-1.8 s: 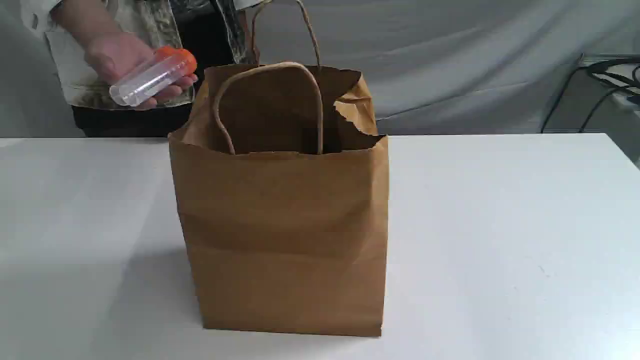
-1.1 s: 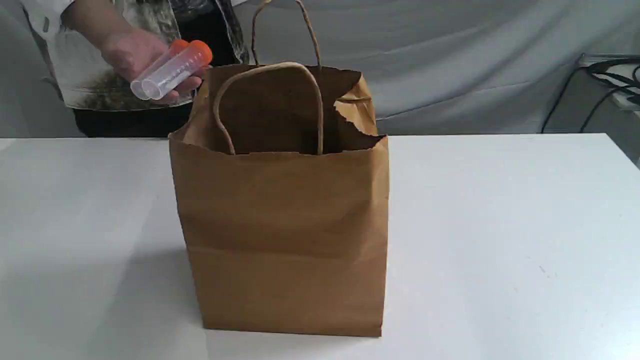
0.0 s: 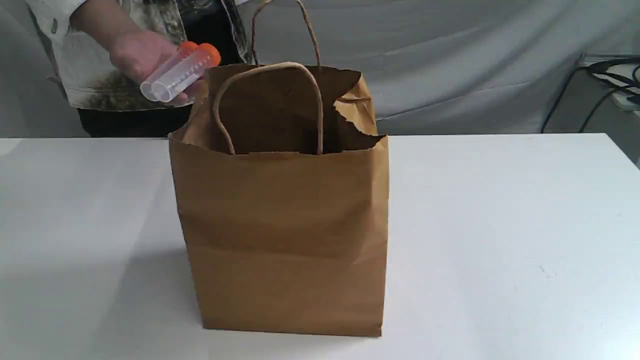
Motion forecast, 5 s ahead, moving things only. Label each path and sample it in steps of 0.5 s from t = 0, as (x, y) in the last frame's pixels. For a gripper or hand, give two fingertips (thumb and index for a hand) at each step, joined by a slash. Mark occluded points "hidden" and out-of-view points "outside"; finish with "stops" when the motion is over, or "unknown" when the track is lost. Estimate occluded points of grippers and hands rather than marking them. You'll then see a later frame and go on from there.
clear tube with orange cap: (185, 73) (182, 77) (180, 77) (177, 80) (179, 83) (178, 83) (175, 84) (174, 84) (177, 85) (175, 87) (166, 93)
clear tube with orange cap: (170, 70) (167, 74) (164, 74) (162, 77) (164, 80) (163, 80) (160, 81) (159, 81) (162, 82) (161, 84) (154, 89)
left gripper: outside outside outside outside outside outside outside (172, 8)/(182, 1) (184, 18)/(193, 7) (214, 42)/(222, 28) (230, 52)/(236, 40)
hand on the left: (139, 76)/(177, 103) (135, 77)/(174, 105) (131, 78)/(169, 106) (127, 80)/(165, 108) (129, 83)/(169, 112) (128, 83)/(167, 111) (125, 84)/(164, 112) (123, 85)/(163, 112) (127, 86)/(168, 113) (126, 87)/(164, 114) (114, 93)/(153, 120)

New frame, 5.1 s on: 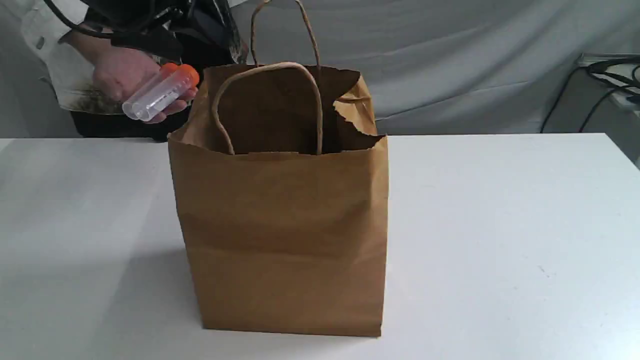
brown paper bag: (283, 202) (283, 202) (283, 202) (283, 202) (269, 198) (260, 206) (288, 216) (317, 215) (333, 215) (328, 215) (318, 215)
left gripper: (229, 51)/(235, 39) (247, 65)/(254, 53) (234, 78)/(243, 60) (243, 95)/(246, 73) (252, 82)/(259, 69) (237, 99)/(242, 86) (255, 105)/(261, 94) (274, 103)/(280, 93) (285, 102)/(291, 92) (281, 102)/(287, 92) (275, 103)/(281, 93)
right gripper: outside outside outside outside outside outside outside outside outside (382, 132)/(411, 106) (346, 141)/(395, 101)

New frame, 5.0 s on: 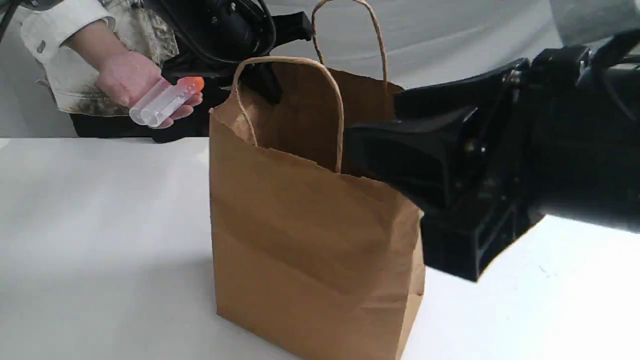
brown paper bag: (318, 215) (318, 215) (312, 216) (340, 218) (323, 233) (340, 207) (326, 216) (295, 226) (279, 226) (279, 222) (278, 221)
clear tube with orange cap: (172, 101) (172, 102) (173, 102) (175, 99) hidden (274, 58) hidden hidden hidden hidden hidden
clear tube with orange cap: (158, 97) (158, 98) (158, 99) (161, 97) hidden (259, 54) hidden hidden hidden hidden hidden
left gripper: (275, 103)/(281, 93) (275, 104)/(281, 94) (272, 104)/(278, 94) (250, 107)/(258, 97) (215, 136)/(226, 124) (215, 141)/(224, 130) (207, 130)/(216, 118) (192, 97)/(199, 85) (184, 79)/(190, 65) outside outside
right gripper: (346, 141)/(395, 101) (287, 171)/(316, 154) (256, 155)/(266, 147) (302, 102)/(309, 91) (327, 36)/(333, 25) (316, 4)/(324, 0) (298, 25)/(307, 18) (291, 120)/(301, 110) (289, 154)/(300, 142) outside outside
hand on the left: (122, 99)/(161, 126) (122, 101)/(161, 128) (123, 101)/(162, 128) (129, 99)/(165, 126) outside (288, 4)/(300, 44) outside outside (144, 115)/(151, 134) stops

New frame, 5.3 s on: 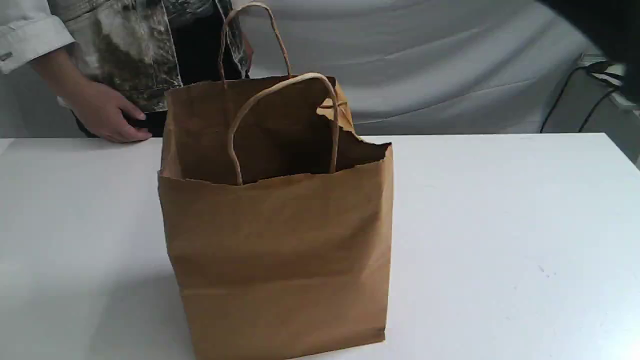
hand on the left: (145, 117)/(151, 135) (146, 118)/(151, 136) (142, 127)/(129, 143) (142, 125)/(124, 145) stops

